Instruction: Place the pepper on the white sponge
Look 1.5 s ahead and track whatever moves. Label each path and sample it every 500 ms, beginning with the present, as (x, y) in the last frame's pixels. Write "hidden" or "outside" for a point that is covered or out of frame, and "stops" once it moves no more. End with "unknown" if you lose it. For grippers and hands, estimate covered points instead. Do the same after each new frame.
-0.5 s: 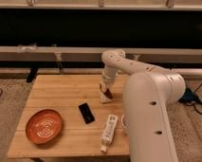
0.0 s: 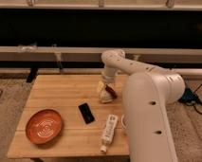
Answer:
dark red pepper: (111, 92) (115, 88) (116, 86) (116, 86)

